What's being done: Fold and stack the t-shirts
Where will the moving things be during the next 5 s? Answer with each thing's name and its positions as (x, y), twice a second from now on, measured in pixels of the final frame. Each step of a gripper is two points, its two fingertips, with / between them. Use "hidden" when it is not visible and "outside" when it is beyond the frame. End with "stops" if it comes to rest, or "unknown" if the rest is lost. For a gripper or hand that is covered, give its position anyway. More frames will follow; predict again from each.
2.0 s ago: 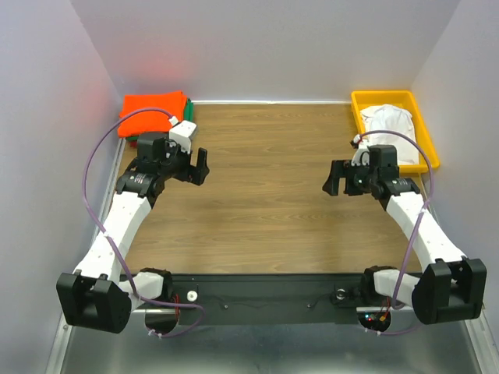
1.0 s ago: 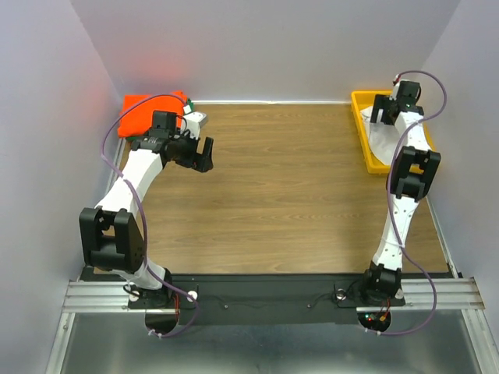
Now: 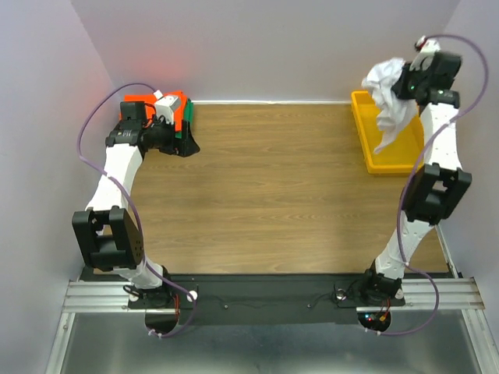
white t-shirt: (391, 99) (335, 111) (267, 185) (267, 185) (267, 184) (273, 183) (273, 183) (264, 188) stops
robot's left gripper: (181, 143)/(200, 149) (178, 134)/(198, 145) (208, 172)/(218, 185) (238, 208)/(243, 222) (253, 223)/(255, 239) (244, 220)/(244, 220) (217, 192)/(217, 192) (189, 175)/(189, 175) (174, 175)/(174, 175) (177, 171)/(177, 171) (179, 172)/(179, 172)
robot's right gripper: (395, 86)/(396, 86) (328, 108)/(339, 102) (316, 189)/(331, 178) (326, 205)/(337, 196) (322, 201)/(332, 194) (313, 187)/(323, 180) (290, 200)/(296, 193) (304, 179)/(304, 179) (331, 168)/(331, 168) (319, 162)/(320, 161) (317, 160)/(325, 157)

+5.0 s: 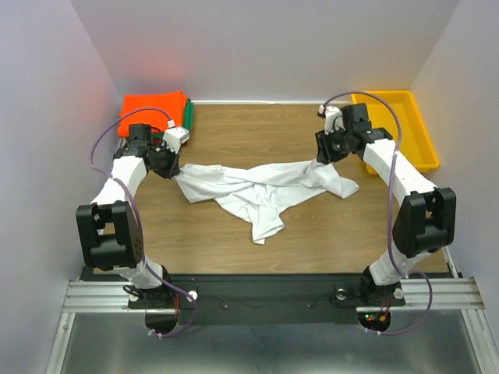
white t-shirt: (263, 191) (263, 191) (262, 190) (253, 151) (251, 126) (263, 111) (266, 95) (264, 39) (257, 125) (260, 163) (260, 176)
robot's left gripper: (179, 172)/(179, 172) (179, 172)/(179, 172) (179, 168)/(179, 168) (166, 101)/(166, 101) (150, 76)/(150, 76) (136, 49)/(136, 49) (156, 14)/(156, 14) outside (187, 149)/(187, 149) (187, 204)/(188, 206) (191, 204)/(194, 221)
robot's right gripper: (317, 160)/(325, 157) (311, 189)/(322, 184) (317, 177)/(317, 177) (351, 100)/(351, 100) (375, 68)/(375, 68) (402, 38)/(402, 38) (377, 17)/(377, 17) (389, 5)/(389, 5) (342, 138)/(342, 138) (349, 188)/(349, 188) (347, 214)/(356, 196)

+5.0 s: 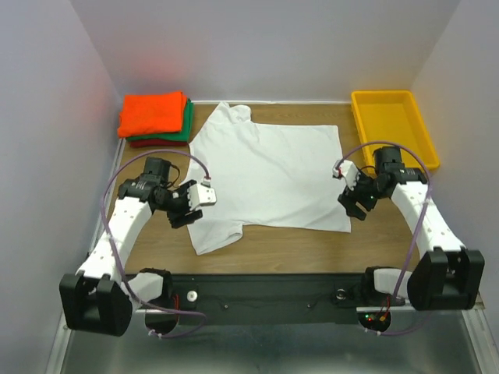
white t-shirt: (260, 176) (261, 177) (263, 187) (268, 203) stops
robot's left gripper: (191, 204)/(194, 221) (196, 183)/(199, 188) (193, 216)/(194, 218) (199, 154)/(205, 163) (210, 118)/(219, 124) (211, 121)/(221, 125) (212, 119)/(223, 122) (215, 129)/(220, 130) stops
robot's right gripper: (347, 214)/(356, 196) (335, 192)/(344, 186) (344, 204)/(352, 196) (341, 159)/(352, 152) (334, 137)/(345, 135) (333, 138)/(345, 136) (334, 139)/(345, 137) stops

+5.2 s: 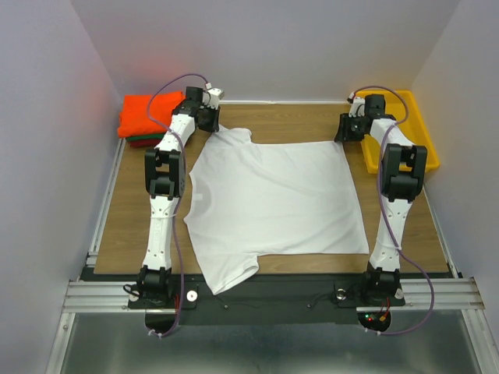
white t-shirt: (268, 203) (268, 203) (268, 203) (268, 203) (268, 203) (268, 205) (269, 210) (270, 214) stops
robot's left gripper: (218, 130)/(219, 130) (218, 130)/(219, 130) (218, 130)/(218, 130) (213, 121)/(213, 121) (211, 123)/(211, 123) (215, 151)/(215, 151) (209, 201)/(210, 202) (214, 180)/(219, 190) (233, 180)/(240, 188) (243, 207)/(246, 215) (238, 190)/(242, 200)
robot's right gripper: (335, 140)/(342, 140) (333, 142)/(341, 140) (337, 141)/(337, 141) (337, 138)/(337, 138) (340, 131)/(340, 131) (343, 147)/(343, 147) (344, 174)/(344, 174) (345, 172)/(349, 167) (342, 172)/(345, 169) (342, 176)/(345, 173) (341, 168)/(344, 166)

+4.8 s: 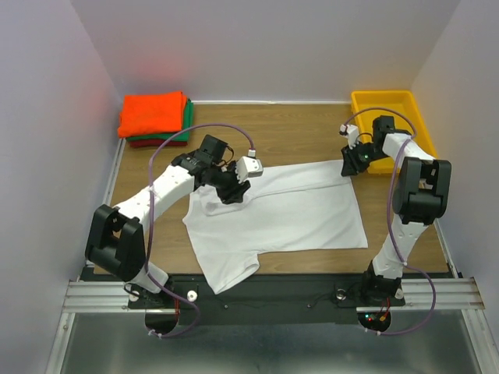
robot's left gripper: (239, 190)/(242, 201) (243, 179)/(248, 189) (248, 205)/(250, 207) (240, 190)/(244, 197) (208, 174)/(214, 178) (198, 175)/(204, 178) (190, 170)/(196, 171) (196, 174)/(204, 174) (193, 174)/(202, 173) (185, 173)/(193, 170) (180, 168)/(189, 168)
robot's right gripper: (342, 174)/(345, 172) (337, 174)/(340, 171) (339, 178)/(341, 176) (345, 179)/(347, 177) (343, 181)/(347, 176) (345, 185)/(345, 185) (346, 182)/(346, 182) (346, 182)/(346, 182) (346, 182)/(346, 182) (346, 187)/(346, 187) (340, 191)/(340, 191)

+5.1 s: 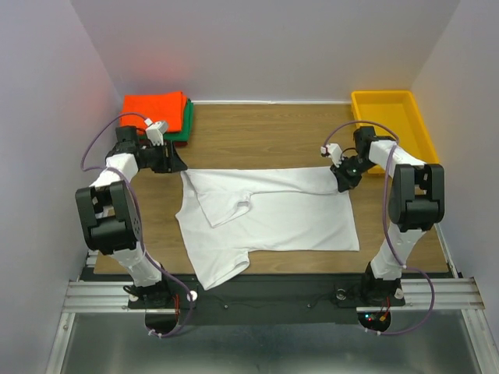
white t-shirt: (262, 216) (262, 216) (262, 216) (262, 216) (262, 216) (262, 216) (262, 213) (262, 200) (264, 184) stops
robot's left gripper: (178, 167)/(188, 168) (192, 192)/(201, 193) (197, 192)/(201, 193) (195, 191)/(195, 191) (191, 195)/(191, 195) (184, 179)/(192, 181) (192, 171)/(194, 171) (192, 157)/(193, 157) (183, 138)/(192, 142) (207, 208)/(211, 219) (207, 210)/(211, 222)
robot's right gripper: (339, 191)/(339, 191) (339, 190)/(339, 190) (340, 190)/(340, 190) (341, 190)/(341, 190) (340, 191)/(341, 189) (337, 178)/(341, 173) (330, 171)/(332, 169) (330, 156)/(333, 154) (330, 146)/(344, 136) (345, 207)/(351, 199) (350, 220)/(355, 212)

